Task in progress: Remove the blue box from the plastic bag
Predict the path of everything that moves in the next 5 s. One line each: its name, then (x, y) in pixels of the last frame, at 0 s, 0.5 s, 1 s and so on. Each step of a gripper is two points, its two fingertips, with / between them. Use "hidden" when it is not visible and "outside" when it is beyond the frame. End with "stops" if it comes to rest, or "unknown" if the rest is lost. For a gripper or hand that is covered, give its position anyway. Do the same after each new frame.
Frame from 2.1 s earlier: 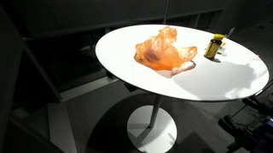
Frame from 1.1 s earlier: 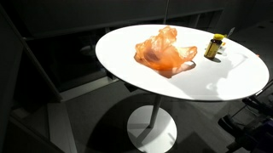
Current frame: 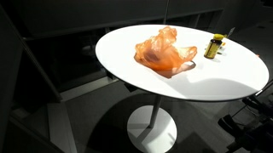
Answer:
gripper: (264, 3)/(268, 7) (261, 4)/(263, 8) (234, 13)/(233, 20) (207, 25)/(205, 32) (187, 34)/(186, 41) (184, 36)/(182, 43) (178, 42)/(176, 50) (168, 46)/(165, 54) (160, 49)/(157, 58) (161, 49)/(157, 56) (163, 48)/(159, 56)

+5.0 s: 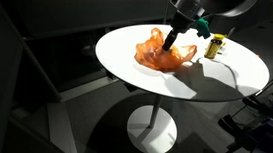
blue box: (153, 57) (153, 57) (152, 56) (158, 50) (168, 43) (179, 36) (189, 32) (197, 37) (202, 44) (204, 49) (205, 51)
brown bottle with yellow cap: (214, 47) (214, 47) (214, 47) (214, 47) (214, 47) (214, 47) (214, 47) (214, 47) (217, 47) (221, 48) (222, 48)
gripper: (163, 48)/(159, 56) (160, 50)/(157, 58) (157, 53)/(155, 58) (162, 47)/(160, 52) (175, 42)/(174, 46) (183, 33)/(182, 37) (195, 31)/(192, 34) (202, 36)/(198, 40) (207, 44)/(203, 48) (210, 48)/(206, 52) (212, 45)/(207, 49)

